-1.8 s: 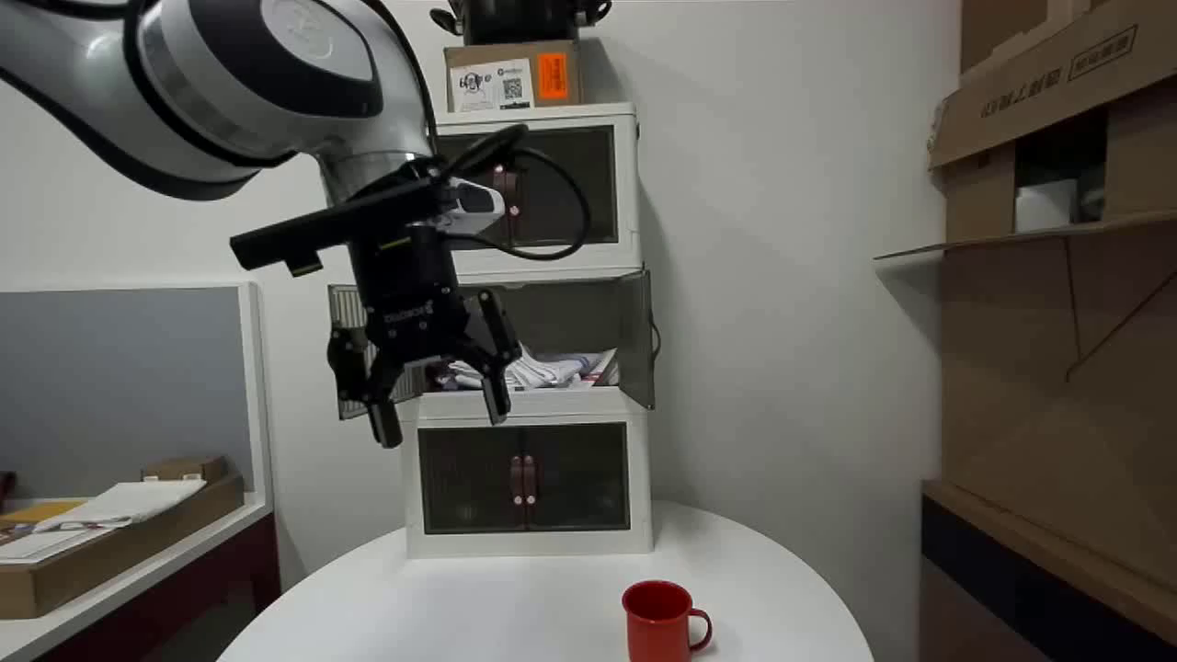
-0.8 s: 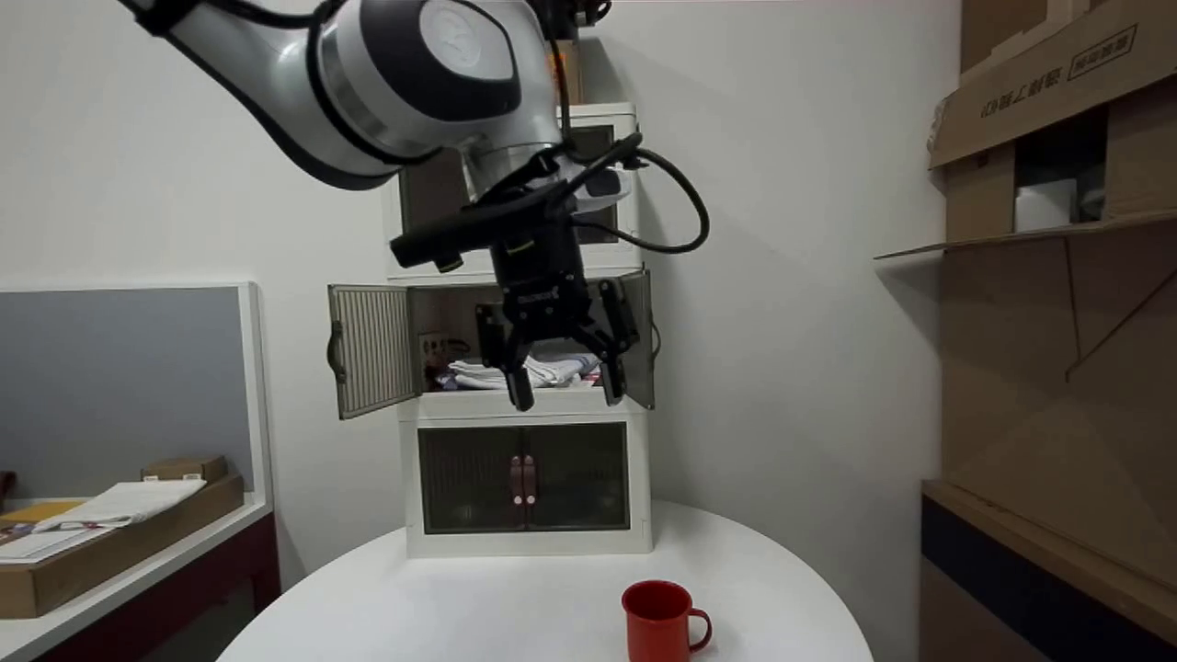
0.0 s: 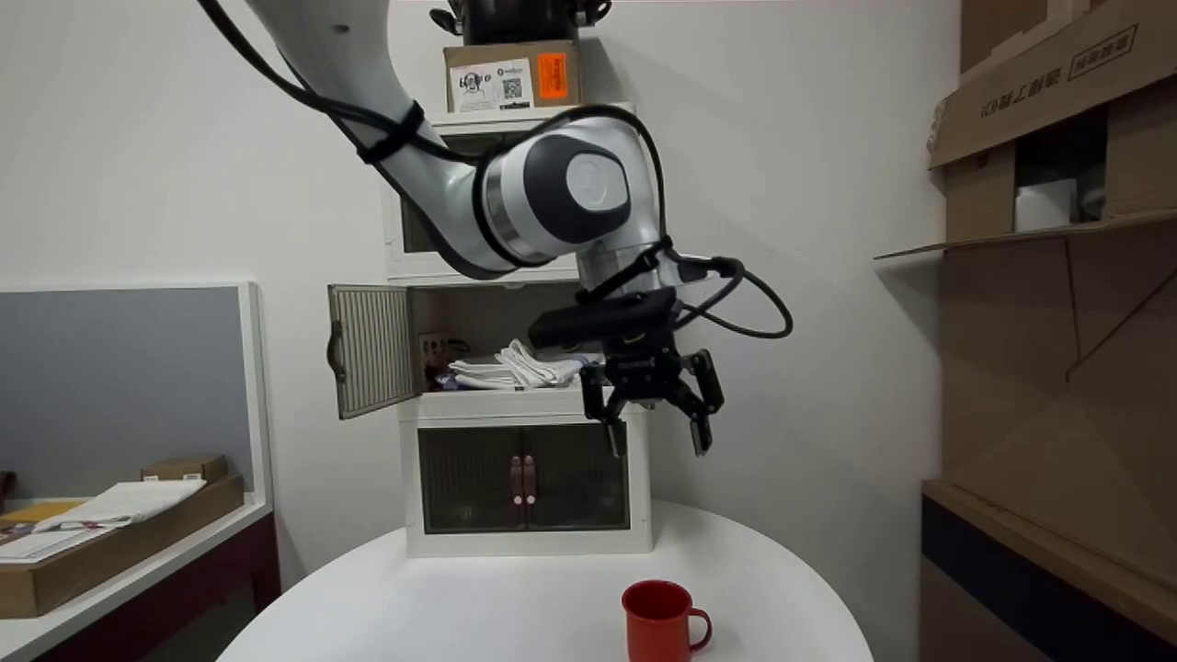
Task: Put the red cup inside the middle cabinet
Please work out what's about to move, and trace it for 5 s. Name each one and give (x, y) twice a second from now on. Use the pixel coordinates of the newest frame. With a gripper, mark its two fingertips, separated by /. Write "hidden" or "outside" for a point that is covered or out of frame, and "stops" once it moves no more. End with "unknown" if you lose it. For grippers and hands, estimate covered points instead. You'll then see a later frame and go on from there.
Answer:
red cup: (662, 625) (662, 625) (662, 625) (662, 625) (662, 625) (662, 625) (662, 625) (662, 626) (661, 624) (648, 586) (619, 519)
gripper: (702, 454)/(627, 455) (752, 533)/(670, 529) (757, 572)/(678, 563) (737, 593)/(670, 572) (720, 612)/(660, 587) (711, 635)/(658, 605) (706, 647)/(655, 615) (700, 660)/(665, 638) (684, 645)/(679, 641) (678, 600)/(674, 598) (652, 526)/(648, 525)

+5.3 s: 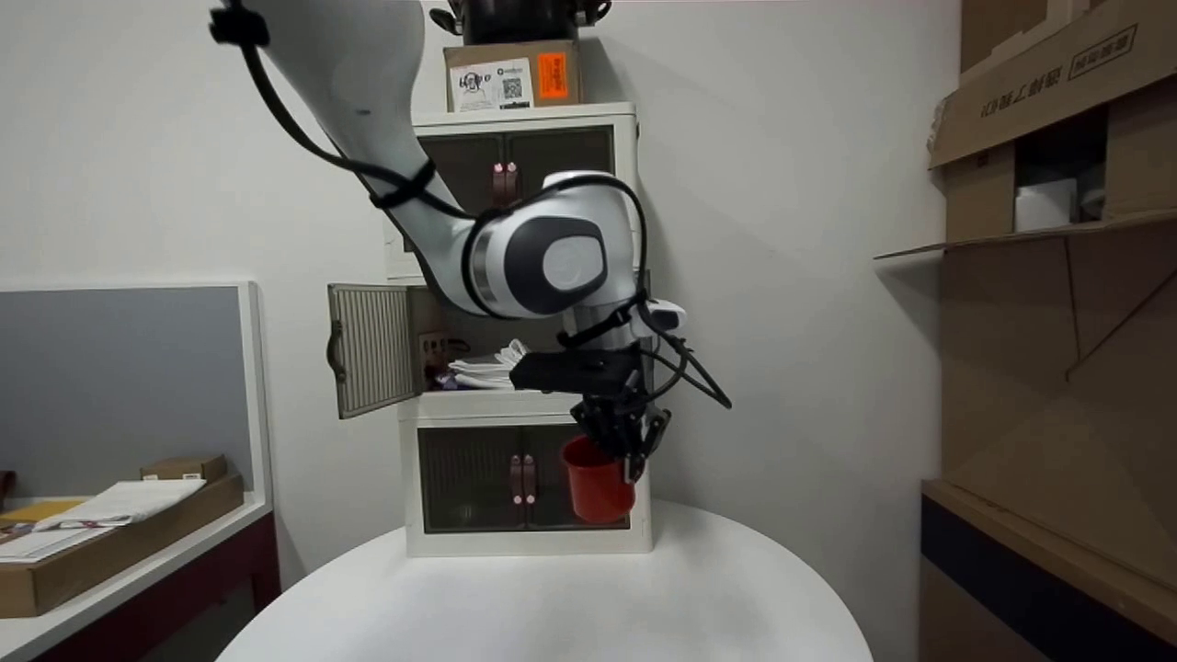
red cup: (600, 480) (533, 393) (496, 347) (480, 333) (468, 332) (465, 330) (472, 327) (479, 329) (487, 334) stops
gripper: (634, 483)/(630, 482) (565, 384)/(561, 384) (533, 337)/(529, 337) (507, 329)/(503, 329) (492, 329)/(488, 329) (492, 332)/(489, 332) (499, 326)/(496, 326) (504, 333)/(502, 332) (513, 340)/(511, 339) (513, 355)/(511, 353) (504, 352)/(502, 350)

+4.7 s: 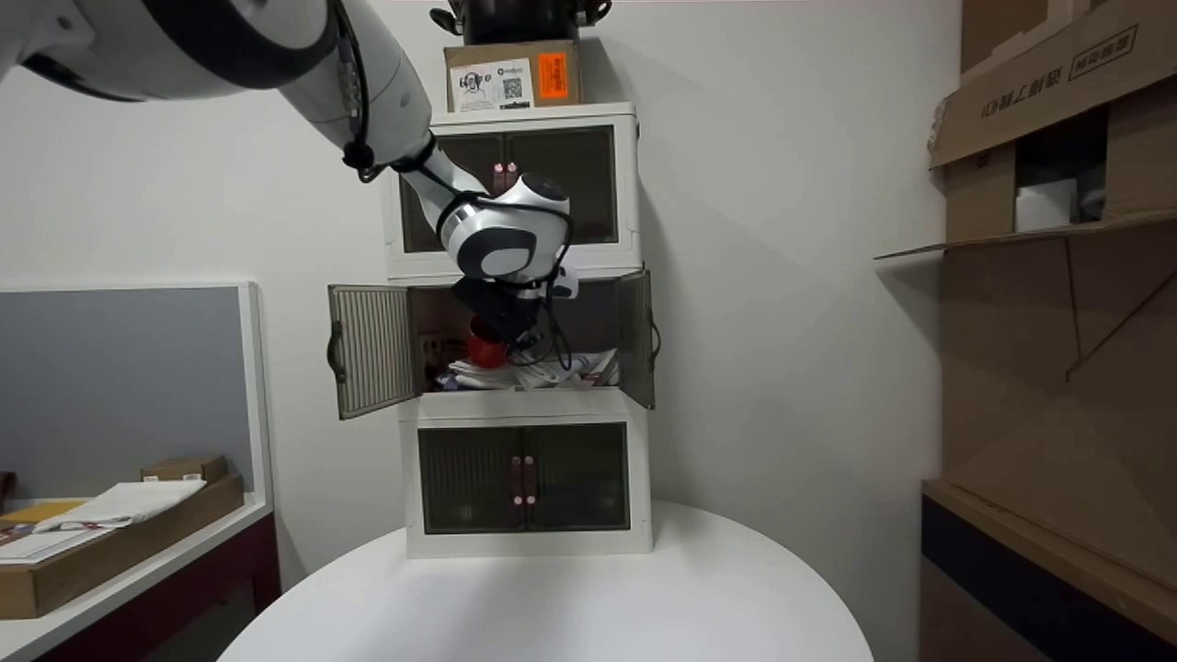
gripper: (509, 355)/(506, 353) (501, 353)/(499, 351) (496, 359)/(494, 357) (492, 360)/(490, 358) (493, 359)/(484, 350) (504, 364)/(480, 340) (517, 360)/(487, 331) (514, 357)/(480, 330) (516, 334)/(470, 317) (521, 348)/(466, 349) (544, 353)/(493, 371)

